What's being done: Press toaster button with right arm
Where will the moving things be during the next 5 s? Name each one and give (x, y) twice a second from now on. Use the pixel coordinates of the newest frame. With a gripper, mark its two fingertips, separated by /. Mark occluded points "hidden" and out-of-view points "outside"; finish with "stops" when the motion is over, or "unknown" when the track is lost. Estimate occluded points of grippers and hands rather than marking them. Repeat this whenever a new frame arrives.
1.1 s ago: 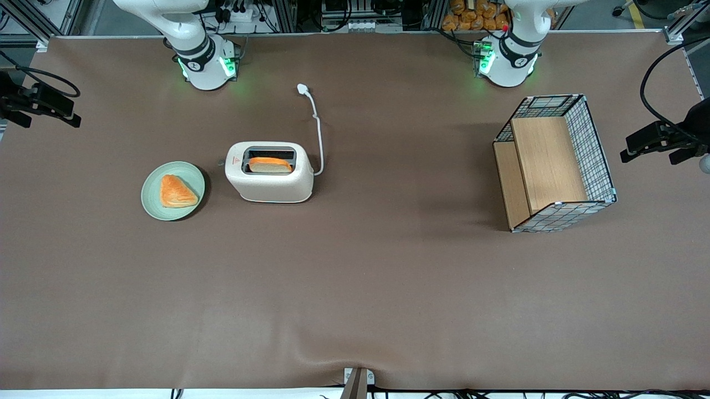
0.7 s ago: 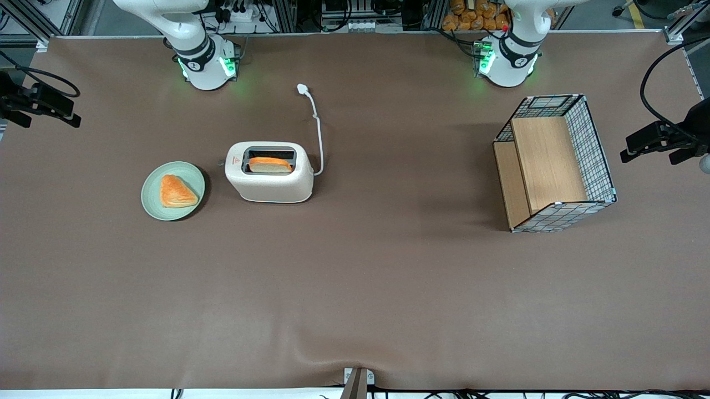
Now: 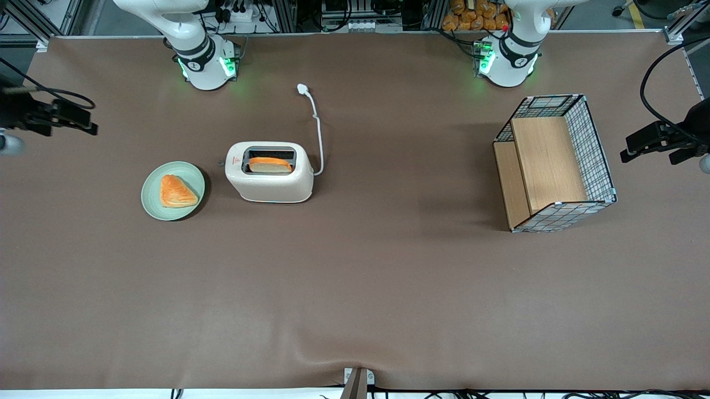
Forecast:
gripper: (55, 133)/(97, 131) (118, 145)/(151, 141) (156, 146)/(183, 144) (196, 152)/(205, 152) (214, 159)/(214, 159) (220, 157)/(220, 157) (222, 160)/(222, 161) (226, 165)/(226, 165) (227, 168)/(228, 168) (227, 168)/(227, 168) (224, 174)/(225, 174)

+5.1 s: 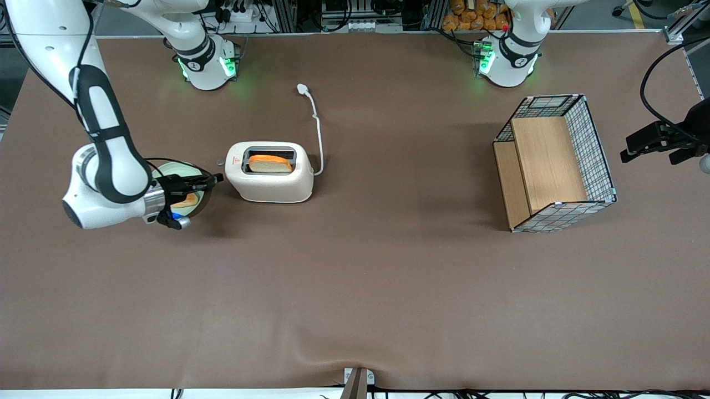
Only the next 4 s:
gripper: (222, 176)/(223, 176) (195, 188)/(204, 190) (138, 203)/(165, 201) (100, 197)/(133, 192) (104, 182)/(138, 180) (78, 166)/(115, 165) (42, 147)/(83, 147) (36, 140)/(77, 143) (28, 140)/(71, 142)

